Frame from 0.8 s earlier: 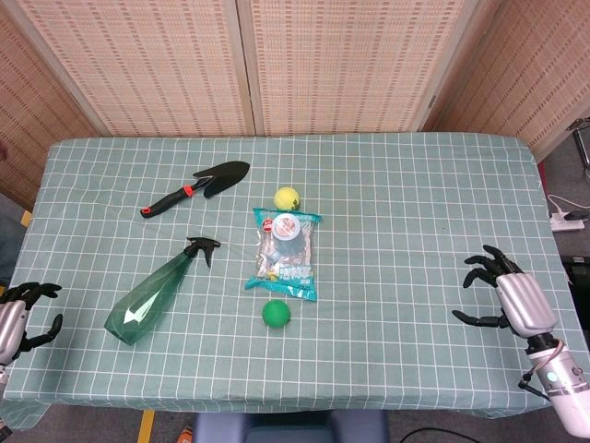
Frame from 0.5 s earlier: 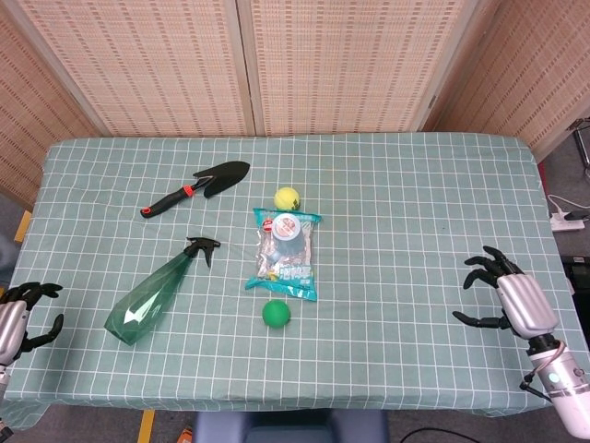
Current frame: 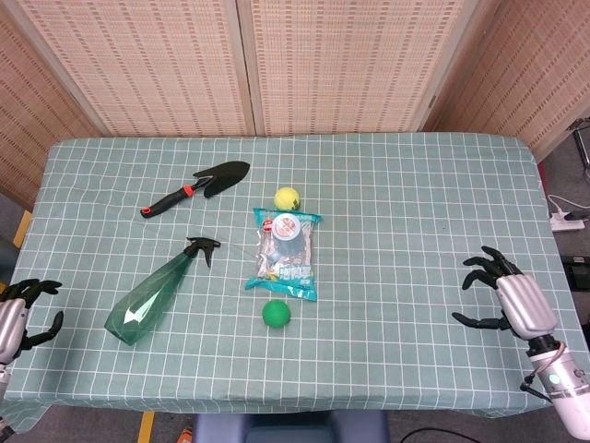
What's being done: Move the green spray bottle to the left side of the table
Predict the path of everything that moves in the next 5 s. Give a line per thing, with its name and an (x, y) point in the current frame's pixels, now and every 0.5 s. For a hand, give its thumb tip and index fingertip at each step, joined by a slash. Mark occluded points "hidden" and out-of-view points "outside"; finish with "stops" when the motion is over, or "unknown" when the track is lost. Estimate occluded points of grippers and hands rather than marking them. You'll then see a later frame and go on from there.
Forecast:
left robot hand: (62, 312)/(62, 284) (68, 281)/(66, 251) (88, 258)/(66, 232) (144, 267)/(128, 243) (172, 268)/(153, 241) (189, 262)/(171, 238) (182, 263)/(161, 238) (181, 269)/(159, 244) (186, 270)/(165, 246) stops

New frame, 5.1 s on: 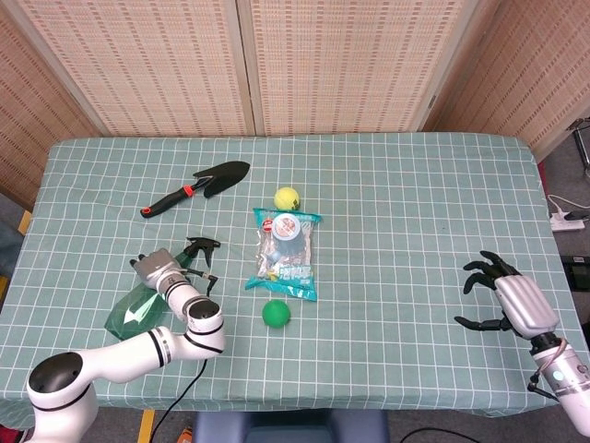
green spray bottle: (156, 293) (151, 294) (117, 254) (125, 209) (112, 207) (109, 212) (111, 224) (112, 234) (114, 239) (124, 253) (124, 251)
left robot hand: (187, 271)/(166, 250) (182, 272)/(159, 250) (147, 235)/(122, 207) (139, 195)/(116, 176) (112, 196)/(88, 183) (107, 205)/(80, 192) (105, 216)/(82, 205) (103, 223)/(80, 216) (110, 230)/(87, 221) (127, 247)/(79, 227) (132, 263)/(85, 233)
right robot hand: (454, 318)/(465, 293) (454, 318)/(465, 293) (457, 319)/(467, 294) (459, 315)/(471, 291) (464, 309)/(479, 287) (470, 305)/(487, 285) (475, 305)/(492, 285) (477, 304)/(495, 284) (477, 302)/(495, 282) (472, 301)/(490, 281) (468, 303)/(486, 282)

